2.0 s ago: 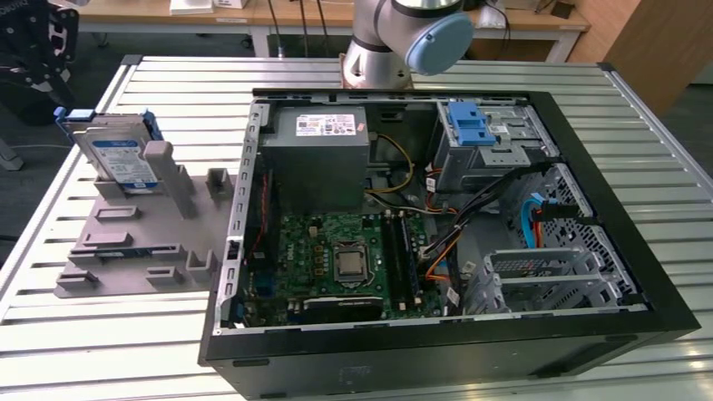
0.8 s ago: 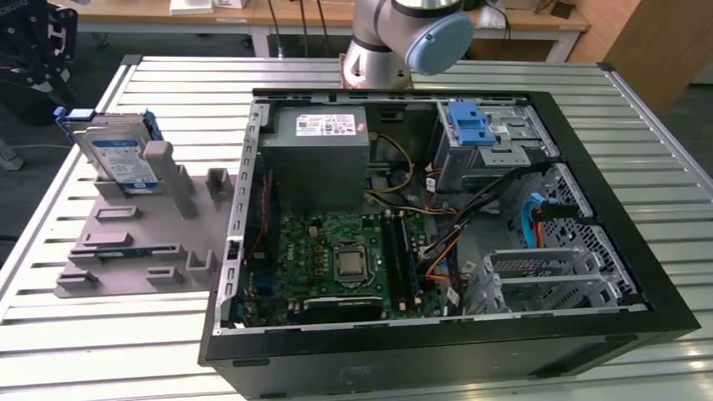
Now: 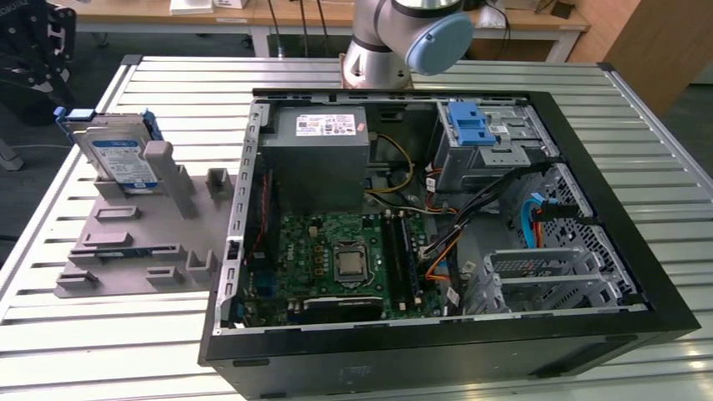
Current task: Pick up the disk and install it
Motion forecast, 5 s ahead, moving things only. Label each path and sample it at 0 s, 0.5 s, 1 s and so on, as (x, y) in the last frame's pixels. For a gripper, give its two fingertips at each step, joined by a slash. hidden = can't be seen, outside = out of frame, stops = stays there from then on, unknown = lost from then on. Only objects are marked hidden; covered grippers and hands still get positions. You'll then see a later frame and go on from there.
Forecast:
gripper: (68, 104)/(68, 104) (68, 104)/(68, 105) (68, 104)/(68, 105) (68, 105)/(68, 105) (68, 105)/(68, 105) (68, 106)/(68, 106) (70, 104)/(67, 108) (74, 99)/(62, 112) (78, 93)/(57, 117) (82, 94)/(57, 122) (85, 99)/(61, 127)

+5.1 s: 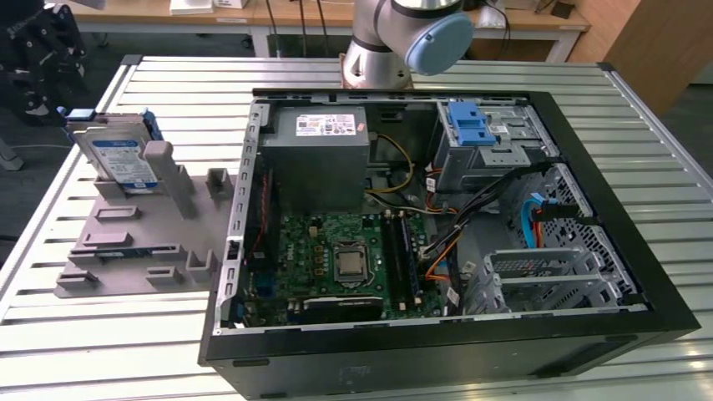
gripper: (85, 99)/(61, 127) (85, 99)/(61, 127) (85, 99)/(61, 127) (86, 100)/(62, 128) (88, 102)/(65, 129) (91, 104)/(68, 132) (94, 109)/(73, 137) (95, 114)/(76, 138) (95, 118)/(80, 139) (97, 121)/(82, 141) (99, 123)/(84, 143)

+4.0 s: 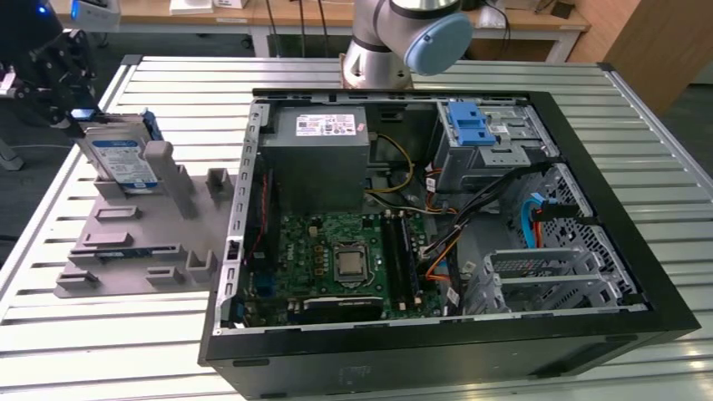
gripper: (95, 118)/(80, 139) (97, 121)/(82, 141) (99, 123)/(84, 143) (100, 123)/(85, 143) (101, 126)/(87, 146) (101, 127)/(87, 147) stops

